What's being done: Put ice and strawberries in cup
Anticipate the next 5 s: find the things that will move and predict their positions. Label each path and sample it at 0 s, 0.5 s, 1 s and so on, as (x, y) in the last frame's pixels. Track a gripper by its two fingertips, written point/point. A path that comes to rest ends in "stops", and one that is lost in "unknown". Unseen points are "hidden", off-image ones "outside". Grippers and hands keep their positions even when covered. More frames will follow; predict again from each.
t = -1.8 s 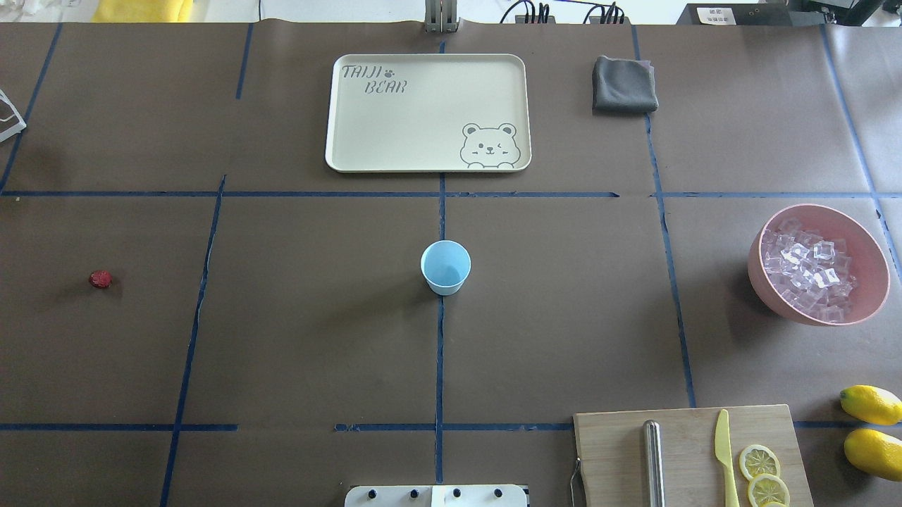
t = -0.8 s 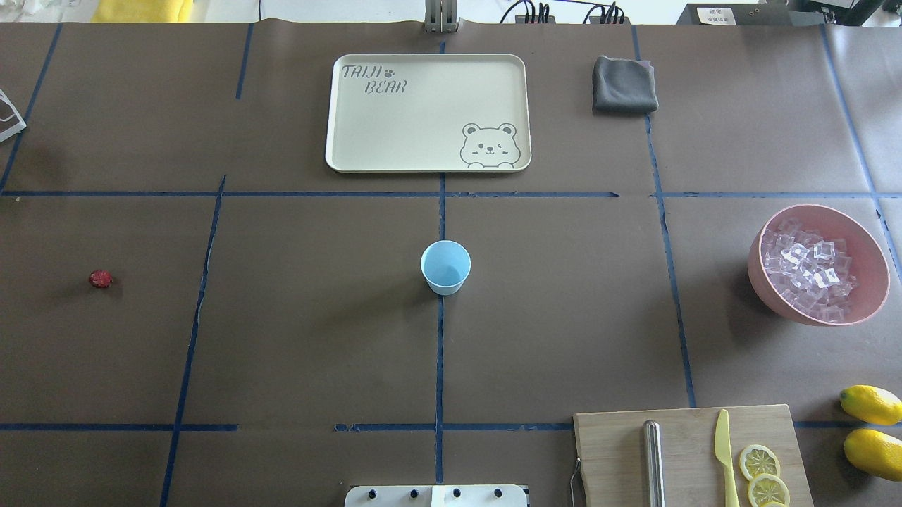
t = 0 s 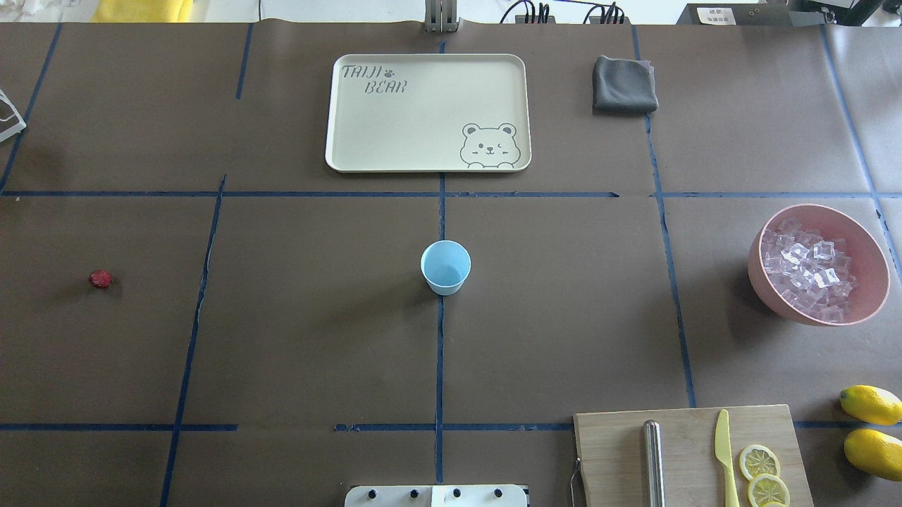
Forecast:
clear ice cube: (819, 284) (819, 284) (819, 284) (819, 284) (819, 284) (819, 284) (819, 283) (837, 250) (819, 200) (734, 178) (609, 191)
robot's right gripper: outside outside (867, 238)/outside (820, 272)/(869, 260) (813, 285)/(857, 273) (813, 287)/(849, 277) (819, 284)/(832, 281) (843, 247)/(856, 244) (838, 208)/(852, 206) (742, 180)/(756, 178) (602, 192)/(619, 190)

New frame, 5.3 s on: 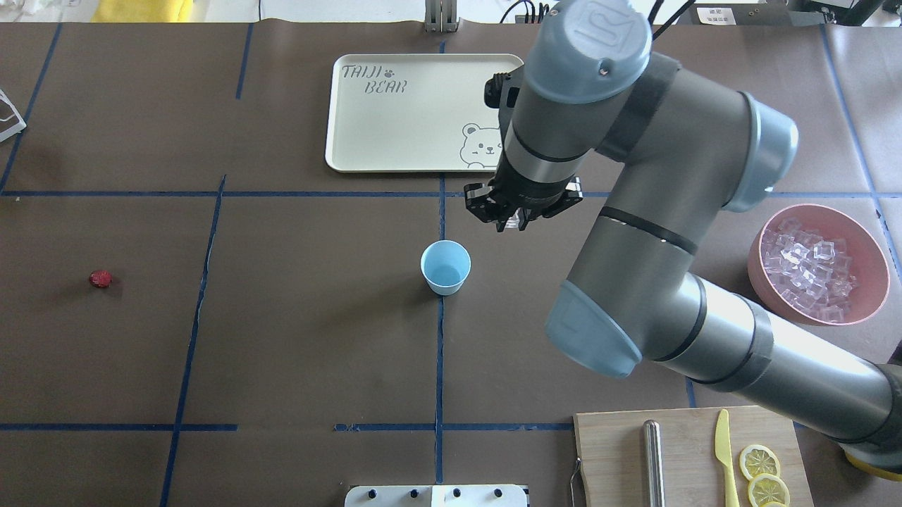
clear ice cube: (513, 221) (488, 239) (464, 257) (445, 272) stops
robot's right gripper: (519, 220)/(536, 219) (452, 247)/(468, 246) (441, 263)/(456, 261) (437, 269)/(452, 268) (417, 268)/(464, 264) (412, 259)/(470, 254) (446, 210)/(507, 207) (564, 167)/(624, 155) (693, 167)/(747, 146) (817, 192)/(864, 164) (818, 217)/(860, 187)

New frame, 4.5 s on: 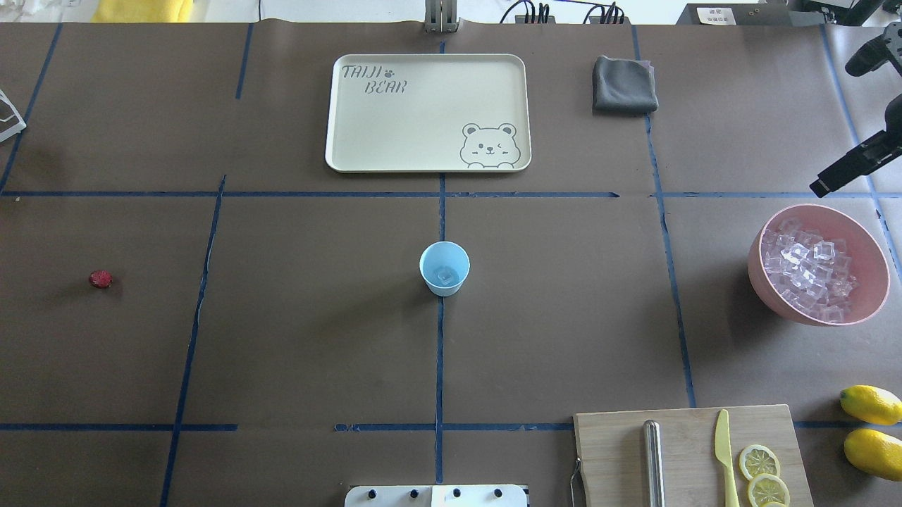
clear ice cube: (785, 266) (785, 266) (785, 266) (785, 266) (785, 266) (785, 266) (786, 266) (787, 264) (792, 254) (807, 232) (820, 201)
robot's right gripper: (819, 193)/(866, 165) (817, 217)/(858, 188) (779, 239)/(814, 208) (776, 250)/(810, 219) (777, 261)/(811, 230) (777, 266)/(809, 236) (783, 270)/(811, 244) (788, 264)/(800, 254) (788, 261)/(800, 250) (811, 231)/(825, 220) (853, 199)/(872, 192)

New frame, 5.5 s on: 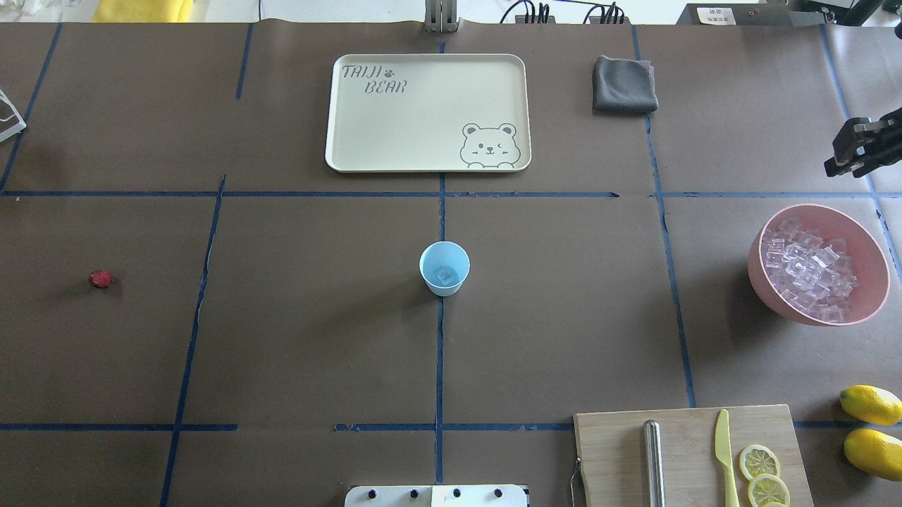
clear ice cube: (833, 172) (723, 184) (610, 198) (471, 222) (447, 255) (447, 269) stops
robot's right gripper: (837, 176)/(859, 176) (699, 174)/(721, 175) (542, 210)/(565, 211) (449, 227)/(472, 229) (439, 253)/(460, 255) (442, 265)/(462, 266) (435, 265)/(467, 267) (420, 261)/(478, 264) (432, 236)/(491, 239) (533, 198)/(594, 192) (684, 196)/(740, 178)

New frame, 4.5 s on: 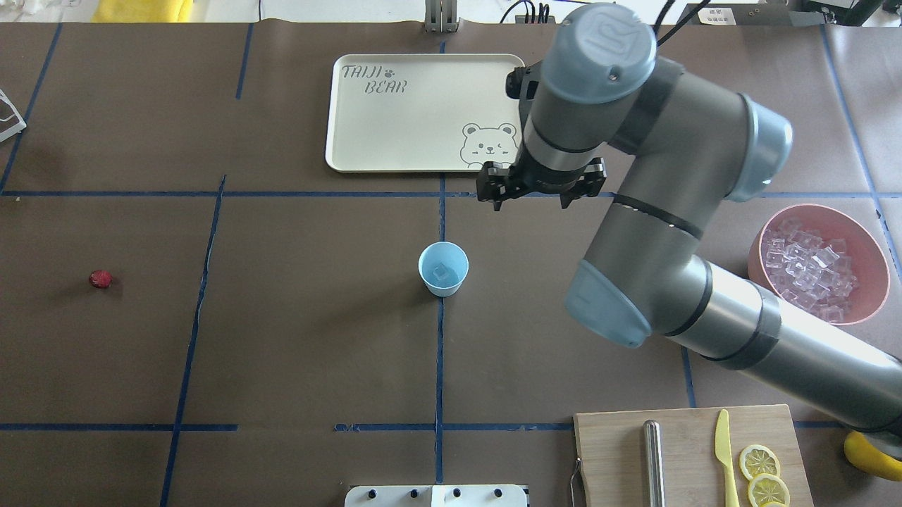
clear ice cube: (809, 265) (809, 265) (809, 265) (809, 265) (809, 265) (809, 265) (809, 265) (808, 265) (809, 260) (818, 242) (827, 224)
robot's right gripper: (537, 197)/(598, 191) (687, 196)/(744, 178) (775, 235)/(825, 214) (801, 259)/(846, 237) (804, 259)/(847, 236) (812, 260)/(853, 238) (813, 262)/(854, 240) (807, 265)/(846, 244) (811, 266)/(835, 252) (815, 262)/(826, 255) (828, 231)/(840, 225)

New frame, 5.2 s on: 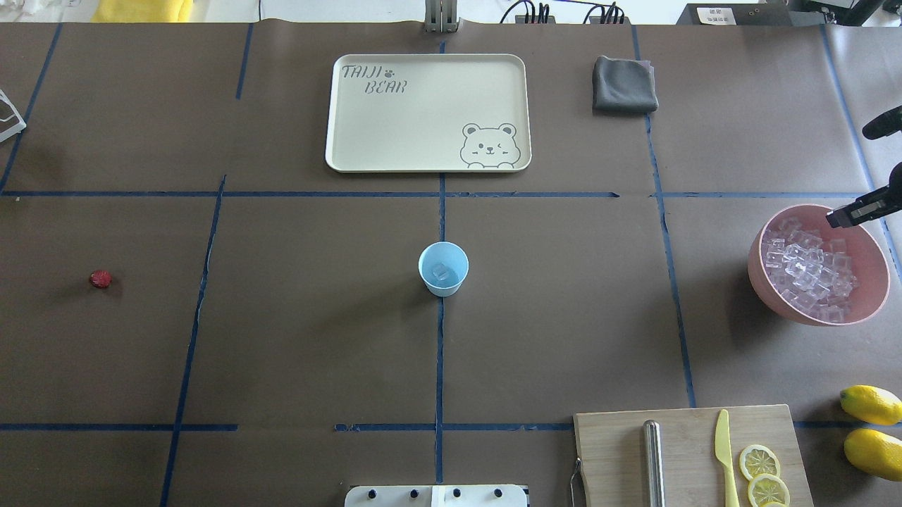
clear ice cube: (830, 217) (746, 189) (615, 187) (455, 227) (449, 250) (444, 271) (443, 275) stops
robot's right gripper: (828, 211)/(842, 205) (739, 169)/(754, 168) (554, 190)/(570, 191) (441, 223)/(457, 224) (432, 257)/(447, 258) (435, 264)/(452, 265) (421, 261)/(466, 261) (431, 221)/(489, 221) (530, 148)/(588, 142) (709, 111)/(761, 95) outside

